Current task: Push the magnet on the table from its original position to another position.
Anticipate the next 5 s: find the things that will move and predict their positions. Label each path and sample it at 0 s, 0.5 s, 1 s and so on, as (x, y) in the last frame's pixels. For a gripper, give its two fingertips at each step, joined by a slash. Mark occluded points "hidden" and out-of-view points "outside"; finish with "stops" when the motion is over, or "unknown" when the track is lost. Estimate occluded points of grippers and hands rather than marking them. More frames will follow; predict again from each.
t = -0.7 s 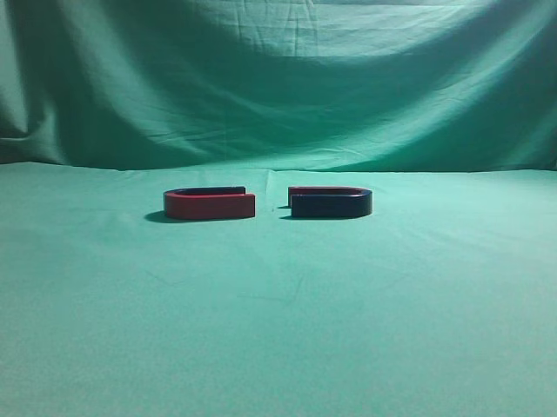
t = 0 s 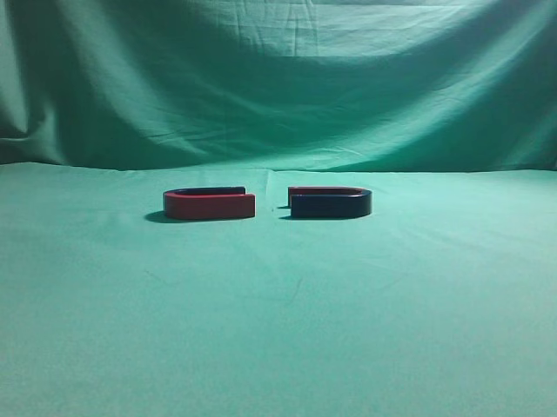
red and blue horseshoe magnet: (330, 202) (330, 202) (330, 202) (330, 202) (330, 202) (330, 202) (330, 202) (325, 202) (313, 202) (302, 202) (292, 202)
robot's right gripper: outside outside outside outside outside (521, 89)/(521, 89) (414, 182)/(414, 182) (377, 208)/(377, 208) (343, 198)/(343, 198) (342, 198)/(342, 198) (333, 204)/(333, 204)

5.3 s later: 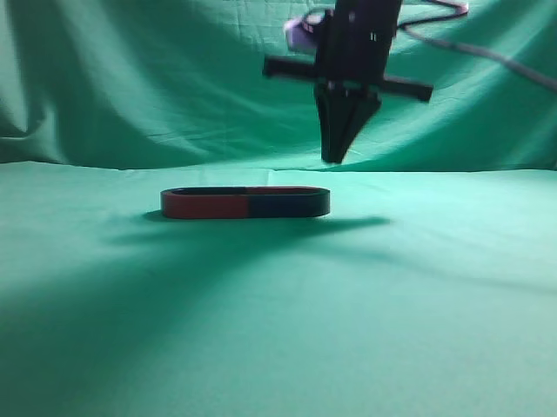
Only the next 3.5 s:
robot's right gripper: (331, 171)/(331, 171) outside outside stops

